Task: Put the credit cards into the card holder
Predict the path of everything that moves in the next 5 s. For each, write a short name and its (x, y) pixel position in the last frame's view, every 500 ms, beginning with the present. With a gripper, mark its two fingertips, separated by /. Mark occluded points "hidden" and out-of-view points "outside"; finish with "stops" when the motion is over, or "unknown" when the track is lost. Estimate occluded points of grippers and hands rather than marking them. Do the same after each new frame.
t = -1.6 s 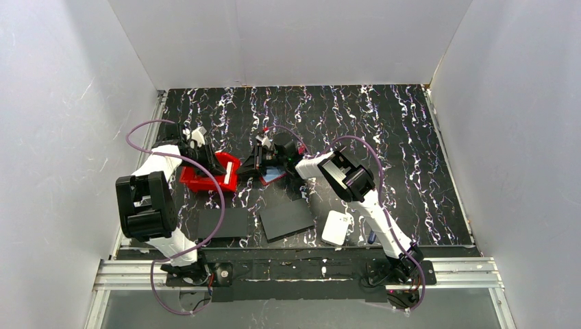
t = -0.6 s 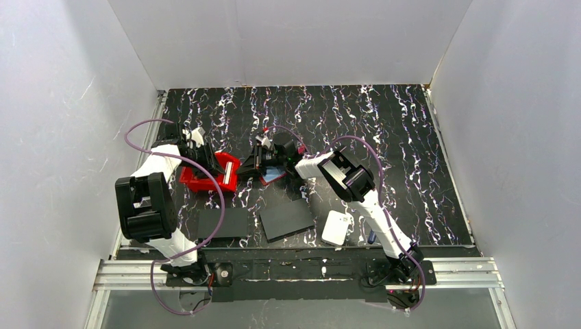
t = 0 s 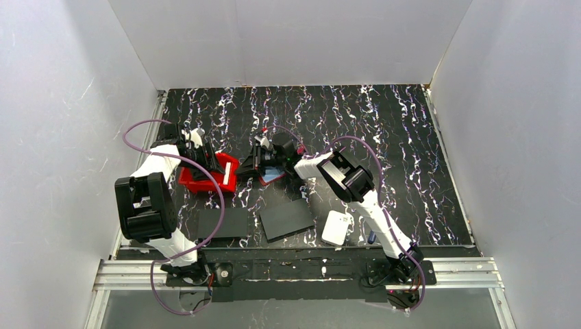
left gripper: (217, 175)/(223, 171) (216, 175)/(223, 171) (215, 174)/(223, 170) (216, 172)/(225, 167) (217, 170)/(227, 163) (219, 169)/(230, 161) (216, 171)/(229, 162) (218, 173)/(232, 164) (220, 171)/(230, 165) (219, 172)/(227, 167) (213, 175)/(223, 169)

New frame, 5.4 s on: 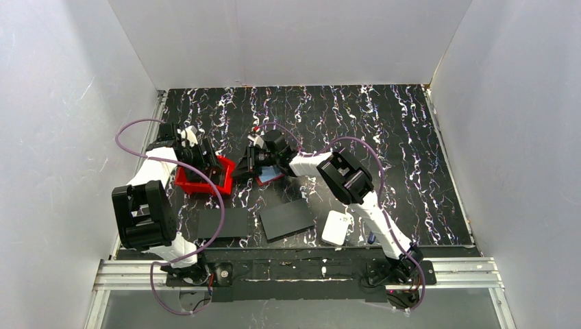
red plastic bin: (204, 175) (194, 191) (195, 194) (197, 191) (199, 189) (198, 187) (198, 186) (197, 186) (197, 186) (198, 183) (199, 181)
black credit card: (204, 175) (193, 191) (194, 195) (196, 191) (199, 187) (199, 186) stops
left gripper: (208, 177)/(220, 170) (201, 178)/(216, 172) (194, 183)/(208, 179) (195, 185)/(207, 182) (196, 187)/(207, 185) (192, 184)/(202, 182) (188, 180)/(197, 178) (185, 183)/(196, 175) (186, 198)/(198, 176) (186, 195)/(195, 181) (184, 194)/(194, 181)
right gripper: (231, 173)/(233, 179) (224, 186)/(227, 193) (231, 184)/(237, 191) (233, 181)/(240, 188) (236, 179)/(243, 185) (236, 179)/(243, 185) (234, 178)/(241, 183) (228, 176)/(234, 181) (227, 180)/(234, 186) (231, 177)/(237, 183) (233, 177)/(239, 183)

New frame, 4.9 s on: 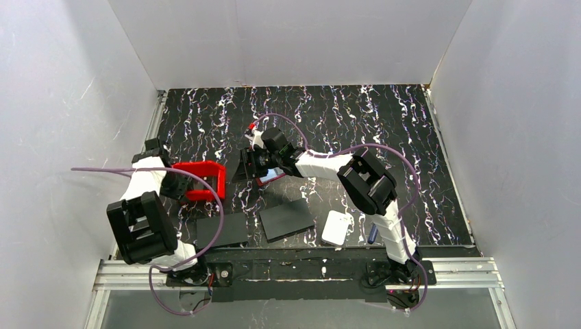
left gripper: (184, 197)/(193, 184) (184, 184)/(196, 173) (185, 172)/(199, 164) (197, 171)/(213, 166) (202, 177)/(219, 171) (204, 179)/(220, 174) (208, 179)/(223, 173) (206, 178)/(221, 172) (204, 177)/(219, 170) (208, 177)/(223, 171) (214, 179)/(230, 172)
right gripper: (232, 177)/(239, 183) (234, 178)/(241, 183) (235, 178)/(242, 184) (228, 185)/(233, 191) (225, 189)/(228, 195) (229, 184)/(231, 190) stops

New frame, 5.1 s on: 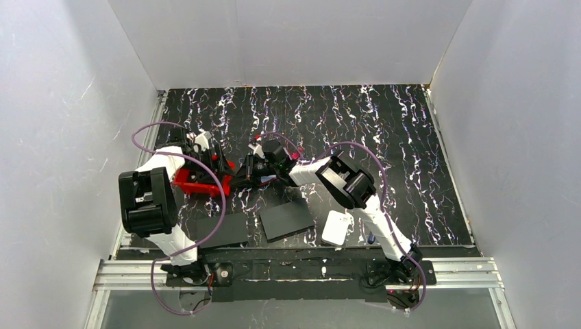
left gripper: (215, 179)/(231, 172) (203, 171)/(219, 164) (210, 179)/(224, 175) (215, 176)/(231, 170) (218, 172)/(233, 166) (202, 163)/(215, 158) (209, 176)/(222, 172) (212, 178)/(223, 175) (208, 176)/(217, 173) (206, 171)/(214, 169) (204, 168)/(210, 166)
right gripper: (230, 182)/(231, 187) (229, 180)/(231, 185) (231, 187)/(237, 194) (237, 189)/(243, 197) (239, 191)/(246, 199) (239, 191)/(246, 199) (239, 191)/(246, 199) (240, 190)/(247, 198) (241, 190)/(247, 198) (239, 189)/(246, 197) (236, 183)/(242, 190)

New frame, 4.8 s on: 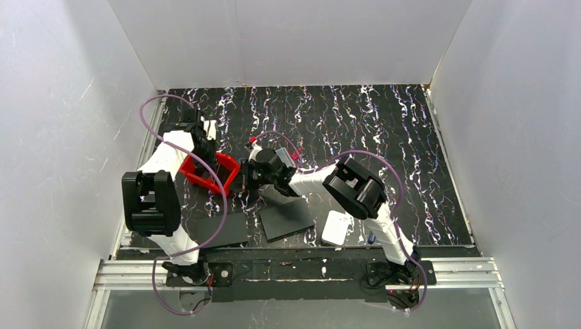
black credit card: (210, 172) (209, 170) (209, 169) (208, 159) (210, 152) (211, 153) (213, 158) (212, 163) (209, 168) (218, 154) (249, 139)
left gripper: (205, 168)/(212, 166) (201, 166)/(206, 164) (200, 164)/(204, 162) (201, 157)/(203, 154) (204, 153)/(207, 150) (203, 157)/(205, 153) (197, 167)/(204, 161) (188, 173)/(194, 167) (189, 172)/(194, 167) (207, 157)/(210, 153) (244, 147)/(247, 144)
right gripper: (236, 185)/(242, 193) (236, 179)/(242, 185) (226, 173)/(231, 178) (216, 162)/(222, 171) (213, 158)/(216, 164) (215, 160)/(217, 166) (219, 164)/(221, 169) (218, 164)/(223, 169) (217, 170)/(223, 174) (238, 166)/(245, 170) (260, 157)/(265, 162)

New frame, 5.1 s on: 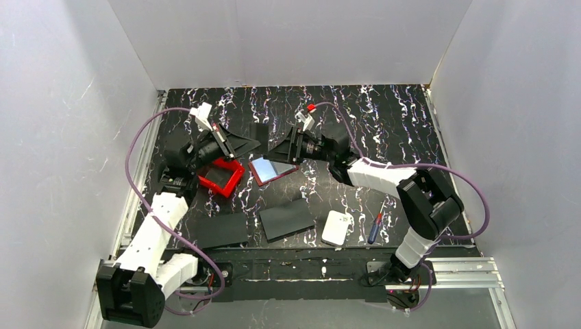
black credit card: (260, 135) (255, 127) (256, 124) (265, 126) (283, 147) (281, 163) (281, 164) (281, 166) (281, 165) (280, 165) (276, 162)
left gripper: (255, 145)/(258, 143) (255, 137)/(258, 134) (257, 137)/(260, 133) (259, 147)/(263, 142) (262, 174)/(266, 170) (264, 175)/(269, 172) (261, 179)/(264, 176) stops
right gripper: (265, 154)/(270, 160) (269, 146)/(271, 151) (263, 134)/(265, 138) (269, 135)/(271, 138) (289, 146)/(292, 149) (286, 161)/(289, 164) (287, 163)/(290, 166) (286, 164)/(289, 168) (286, 164)/(289, 167) (285, 164)/(288, 167) (281, 161)/(284, 164)

